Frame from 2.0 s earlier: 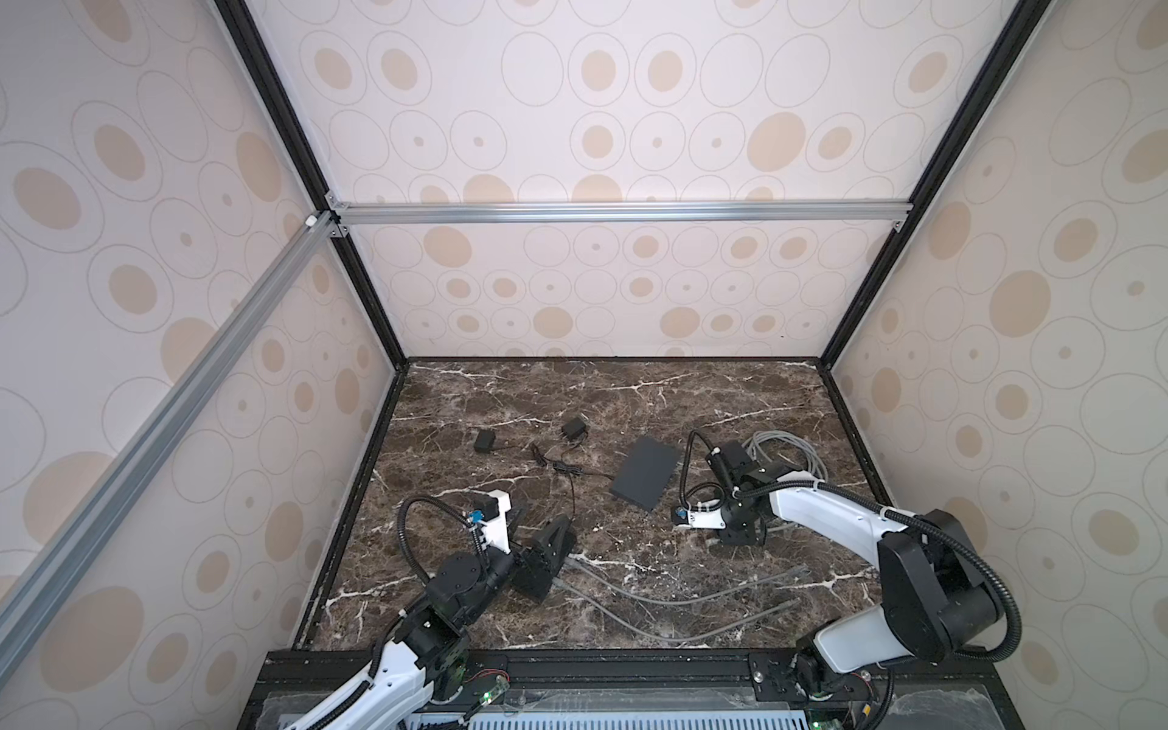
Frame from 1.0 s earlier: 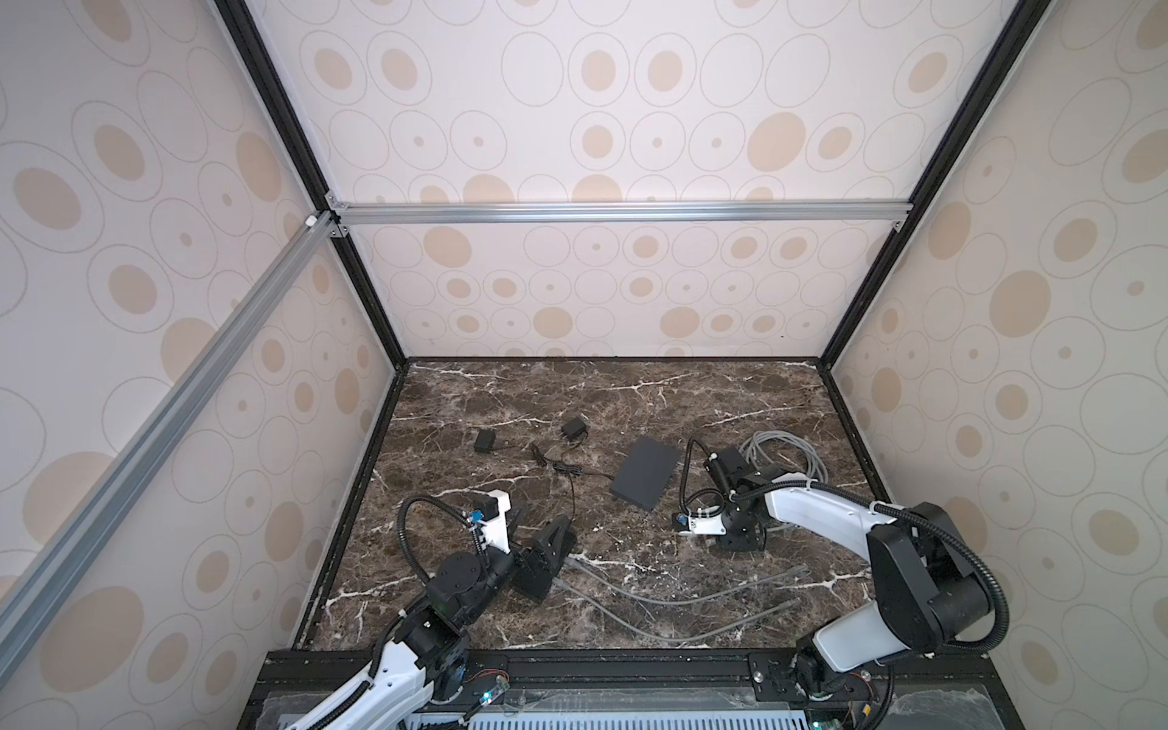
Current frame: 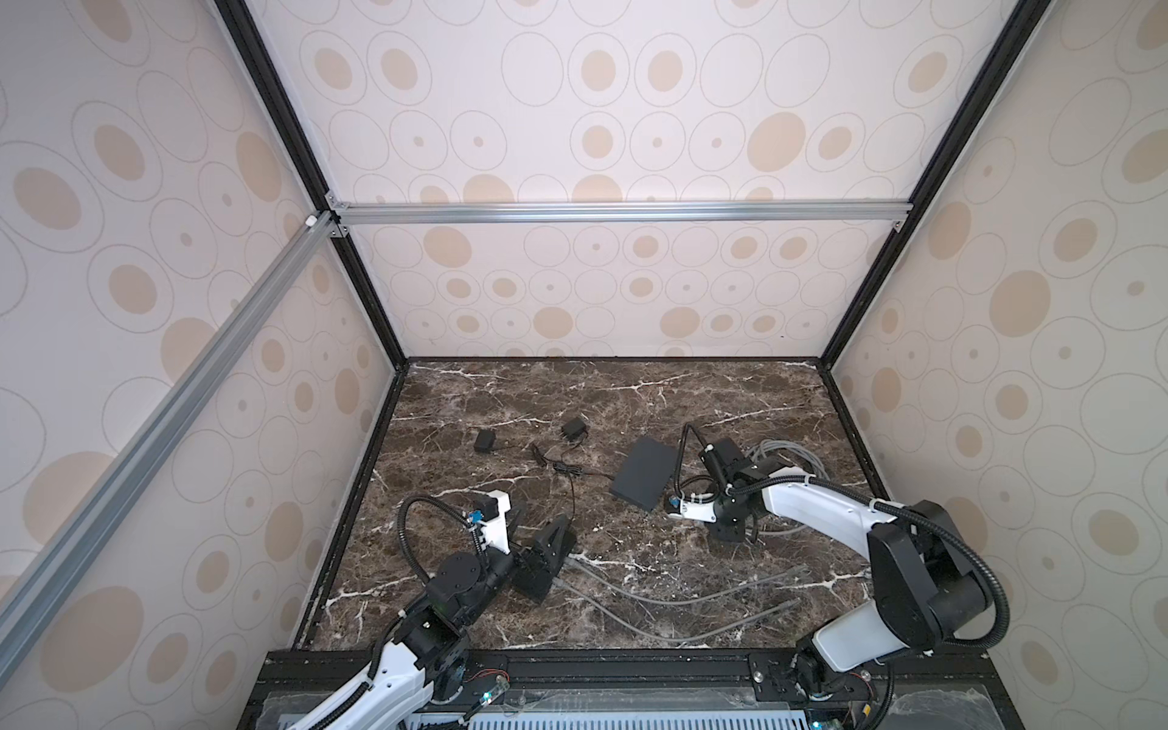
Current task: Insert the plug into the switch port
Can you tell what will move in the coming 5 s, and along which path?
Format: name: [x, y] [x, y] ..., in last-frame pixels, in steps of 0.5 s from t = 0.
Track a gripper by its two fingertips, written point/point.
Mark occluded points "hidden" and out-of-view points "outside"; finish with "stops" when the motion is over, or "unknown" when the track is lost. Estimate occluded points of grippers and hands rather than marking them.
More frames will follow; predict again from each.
coiled gray ethernet cable: [779, 480] [773, 497] [779, 531] [781, 541] [781, 544] [779, 544] [773, 541] [769, 533] [771, 507] [770, 484] [759, 489]
left gripper: [557, 520]/[573, 535] [554, 525]/[573, 538] [576, 491]/[586, 511] [574, 490]/[582, 510] [564, 501]/[572, 519] [557, 510]/[564, 527] [552, 516]/[559, 534] [551, 519]/[559, 536] [553, 516]/[562, 533] [561, 504]/[568, 523] [580, 474]/[584, 498]
right gripper: [715, 538]/[735, 540] [705, 500]/[717, 514] [698, 499]/[706, 512] [690, 505]/[698, 517] [682, 511]/[689, 522] [673, 513]/[681, 524] [664, 508]/[672, 519] [670, 495]/[678, 506] [693, 458]/[703, 470] [699, 443]/[709, 456] [686, 482]/[697, 496]

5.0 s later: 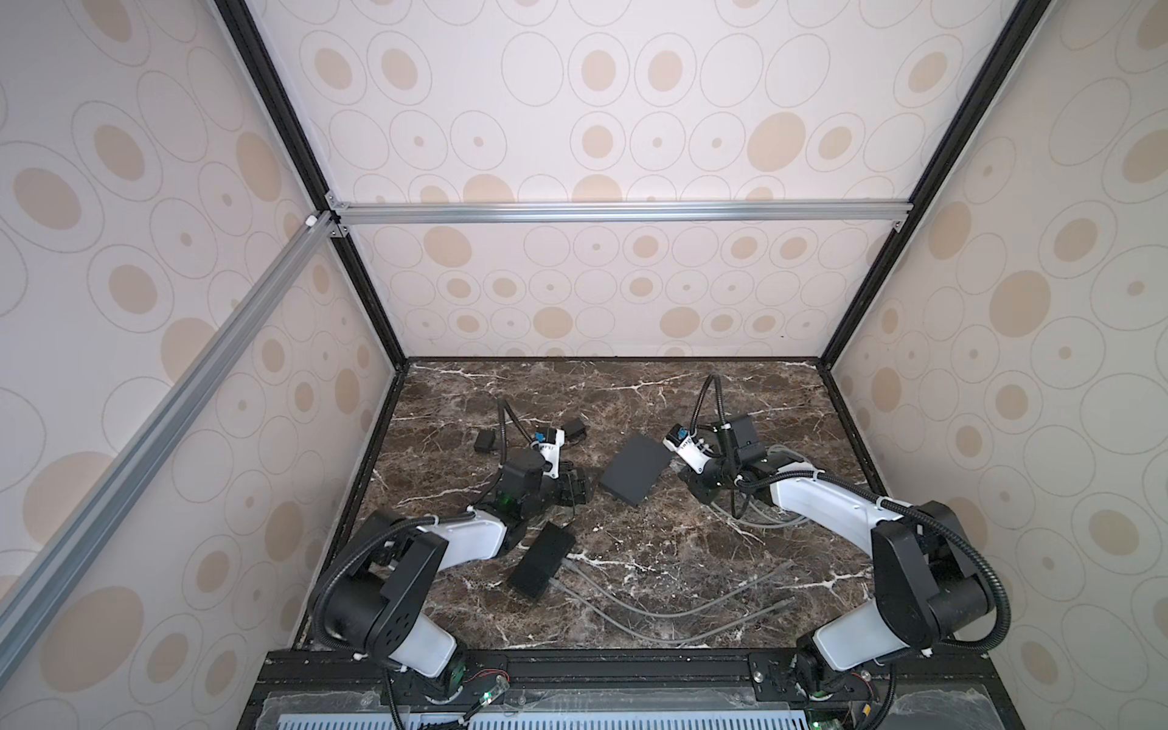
left gripper: [580, 474]/[584, 498] [606, 455]/[601, 481] [614, 455]/[605, 480] stops
right gripper: [686, 482]/[697, 496] [687, 498]/[698, 512] [679, 510]/[690, 522] [674, 512]/[685, 523] [671, 509]/[682, 520] [666, 504]/[677, 513] [662, 501]/[673, 510] [658, 500]/[669, 509] [656, 500]/[667, 509] stops

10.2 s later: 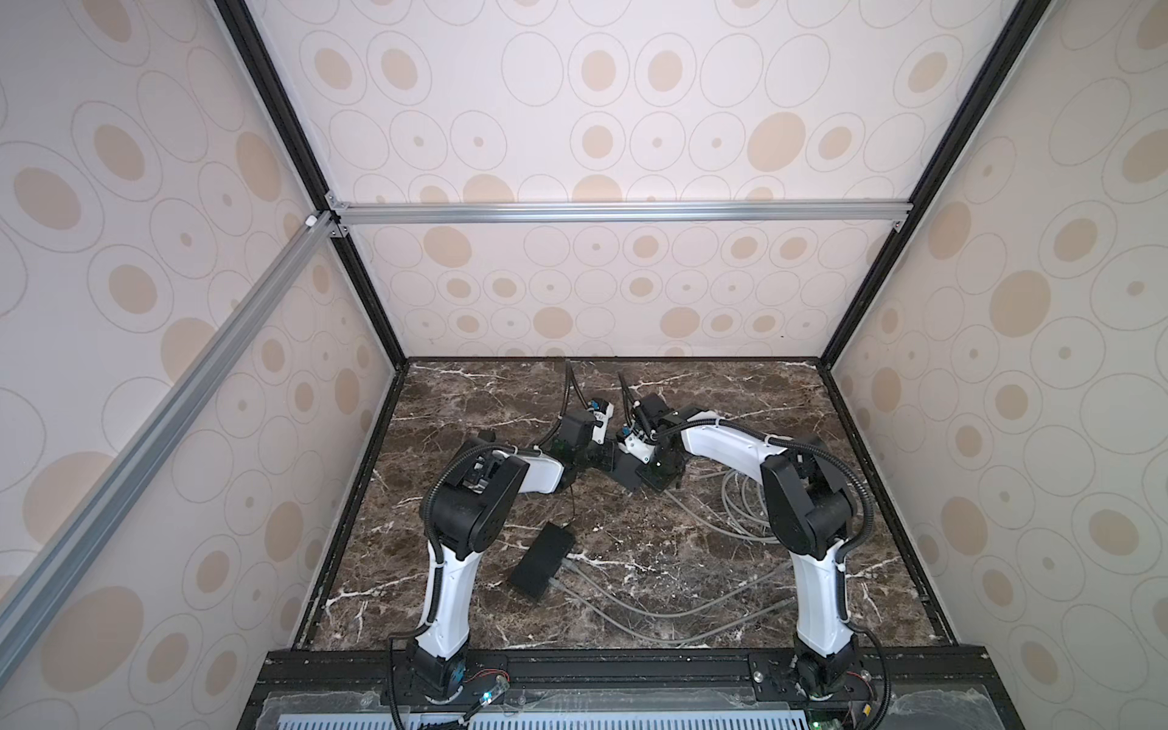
coiled gray ethernet cable: [750, 498] [758, 506] [756, 505] [751, 506] [747, 509] [748, 508] [748, 507] [748, 511] [748, 519] stops
left gripper: [622, 447]/[613, 471] [637, 450]/[627, 472] [631, 441]/[623, 464] [621, 432]/[616, 456] [624, 437]/[618, 460] [645, 456]/[635, 478] [662, 471]/[647, 493] stops
right gripper: [642, 480]/[653, 489] [659, 498]/[670, 509] [655, 500]/[667, 512] [648, 500]/[660, 512] [652, 505]/[664, 517] [671, 507]/[681, 522] [683, 513]/[693, 528] [671, 522]/[682, 533] [678, 522]/[689, 536] [680, 522]/[691, 537] [684, 506]/[694, 521]

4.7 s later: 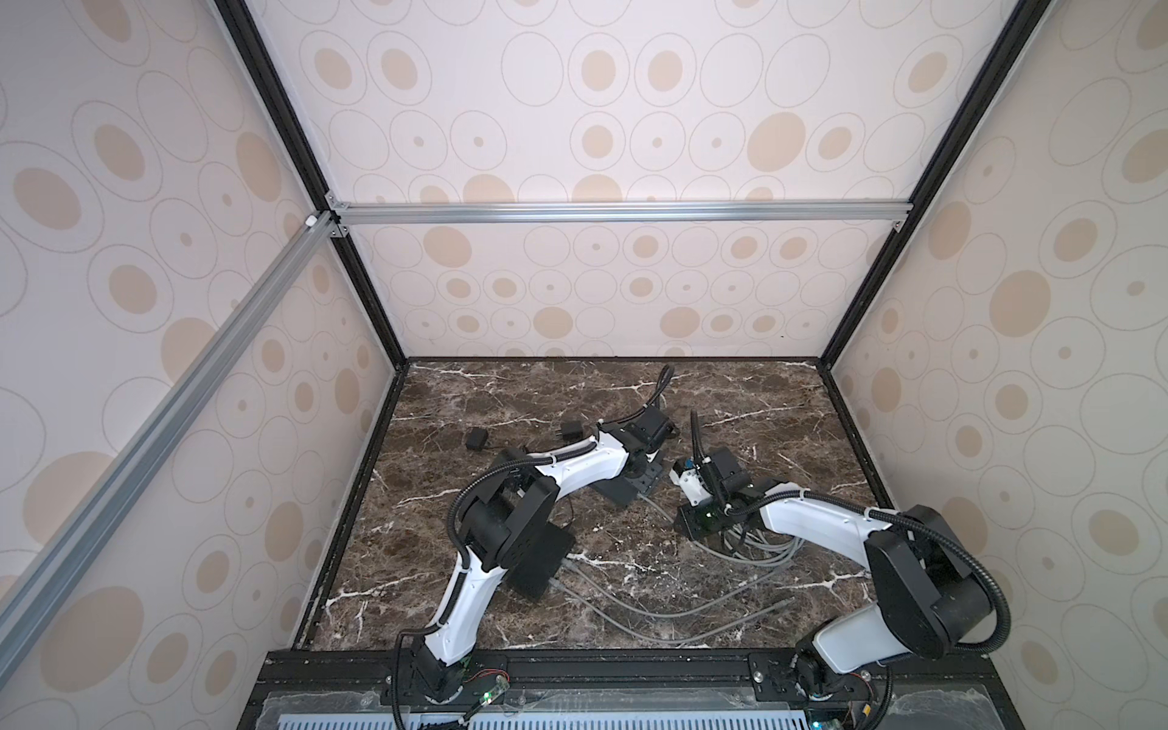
coiled gray ethernet cable: [748, 522] [747, 522] [750, 522] [750, 515] [748, 489] [741, 489] [741, 488] [741, 487] [740, 486] [739, 492] [739, 502]
left gripper: [662, 469]/[648, 491] [649, 482]/[634, 506] [603, 541]/[587, 569] [600, 546]/[584, 575] [600, 547]/[582, 577] [598, 546]/[581, 575] [590, 538]/[580, 565] [597, 520]/[588, 548] [604, 503]/[597, 527] [604, 493]/[597, 515] [597, 489]/[591, 513]
right gripper: [679, 522]/[690, 537] [698, 496]/[707, 513] [744, 480]/[753, 498] [731, 468]/[746, 484] [711, 450]/[727, 461] [697, 446]/[711, 459] [672, 434]/[684, 448] [662, 427]/[676, 441] [663, 436]/[677, 449] [667, 444]/[682, 457] [672, 451]/[686, 465]

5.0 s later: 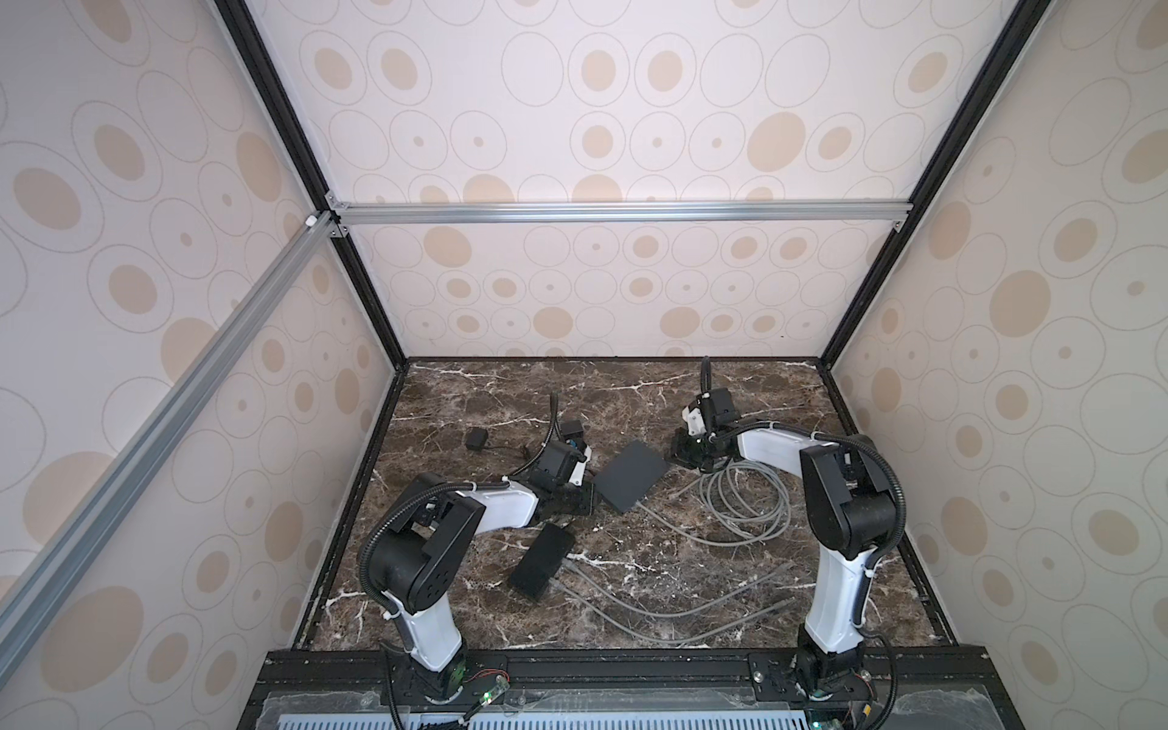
narrow black network switch: [542, 560] [542, 560] [542, 560] [542, 560] [542, 560] [543, 557] [546, 550] [549, 545] [549, 543] [550, 538] [551, 533]
left gripper: [597, 489]/[591, 513] [587, 492]/[583, 516] [573, 515]/[569, 537] [583, 573]/[577, 592] [550, 568]/[551, 591] [537, 558]/[552, 576] [539, 552]/[559, 570] [544, 547]/[566, 564] [544, 545]/[566, 561] [544, 540]/[569, 556] [546, 535]/[571, 551]
right gripper: [672, 451]/[686, 465] [671, 467]/[686, 486] [671, 509]/[687, 536] [683, 554]/[698, 581] [680, 566]/[698, 592] [689, 594]/[706, 616] [692, 641]/[706, 655] [691, 642]/[703, 655] [687, 639]/[697, 652] [681, 624]/[692, 635] [681, 620]/[692, 631]

